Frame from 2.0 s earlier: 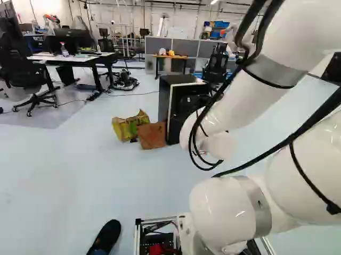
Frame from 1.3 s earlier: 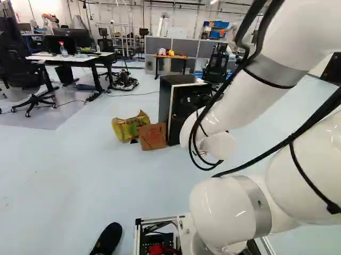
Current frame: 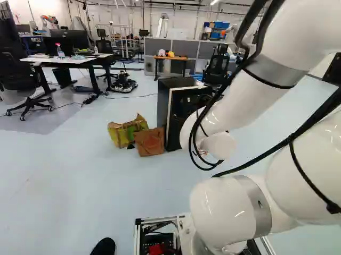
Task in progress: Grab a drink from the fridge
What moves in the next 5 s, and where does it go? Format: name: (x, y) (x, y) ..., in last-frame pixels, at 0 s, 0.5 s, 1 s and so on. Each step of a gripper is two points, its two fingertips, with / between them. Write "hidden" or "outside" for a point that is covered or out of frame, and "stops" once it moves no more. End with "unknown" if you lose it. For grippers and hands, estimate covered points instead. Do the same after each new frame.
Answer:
black mini fridge door: (188, 119) (189, 121) (191, 123) (195, 126) (197, 129) (199, 131) (199, 134) (198, 136) (198, 139) (199, 140) (201, 141)

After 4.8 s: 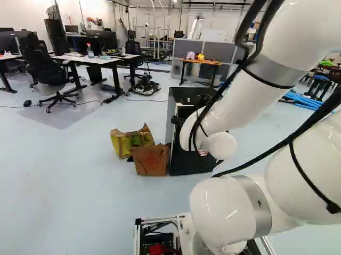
robot's right gripper: (175, 115)/(198, 115) (175, 115)/(198, 115) (175, 115)/(198, 115) (174, 115)/(197, 115) (175, 113)/(198, 114) (173, 110)/(196, 113) (167, 111)/(190, 113) (164, 110)/(186, 113) (165, 109)/(186, 112) (167, 109)/(187, 113) (170, 110)/(189, 115)

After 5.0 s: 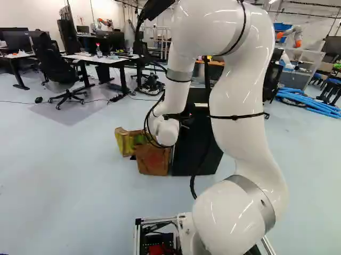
black mini fridge door: (202, 141) (202, 141) (202, 141) (202, 141) (202, 141) (202, 141) (202, 141) (202, 141) (203, 144) (204, 147) (204, 148)
robot's right gripper: (170, 110)/(189, 115) (173, 109)/(191, 115) (176, 108)/(194, 114) (176, 108)/(194, 114) (177, 108)/(195, 115) (179, 108)/(196, 115) (180, 109)/(198, 116) (182, 109)/(199, 117) (183, 110)/(201, 118) (185, 111)/(203, 120) (188, 114)/(206, 124)

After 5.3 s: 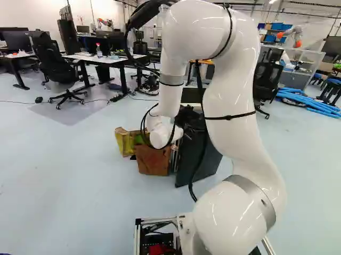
black mini fridge door: (205, 149) (206, 152) (209, 155) (212, 158) (216, 161) (221, 164) (227, 166) (231, 167) (236, 168) (240, 168) (243, 168)
robot's right gripper: (190, 116)/(208, 126) (195, 120)/(214, 131) (201, 123)/(221, 136) (208, 127)/(228, 141) (216, 131)/(235, 148) (225, 135)/(242, 155) (233, 141)/(247, 164) (238, 141)/(248, 165) (242, 143)/(248, 166) (247, 142)/(251, 166) (254, 141)/(254, 164)

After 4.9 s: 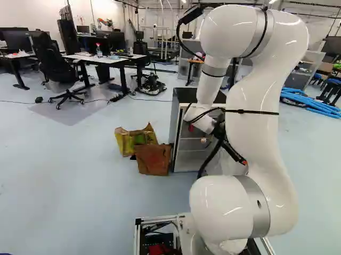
black mini fridge door: (243, 168) (247, 168) (250, 167) (253, 166) (256, 165) stops
robot's right gripper: (253, 142)/(254, 164) (259, 141)/(257, 162) (265, 140)/(259, 160) (269, 138)/(263, 157) (273, 135)/(267, 154) (271, 133)/(269, 154) (265, 129)/(272, 150) (256, 124)/(270, 144) (243, 121)/(263, 138) (231, 117)/(252, 131) (218, 116)/(239, 126)

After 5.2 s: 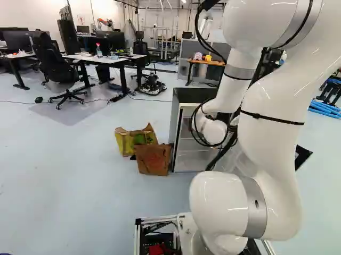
robot's right gripper: (212, 117)/(233, 125) (201, 120)/(221, 125) (192, 123)/(211, 125) (190, 125)/(208, 126) (190, 126)/(207, 127) (187, 127)/(203, 128) (186, 128)/(201, 128) (186, 129)/(200, 129) (187, 127)/(201, 126) (187, 127)/(201, 127) (186, 130)/(200, 130)

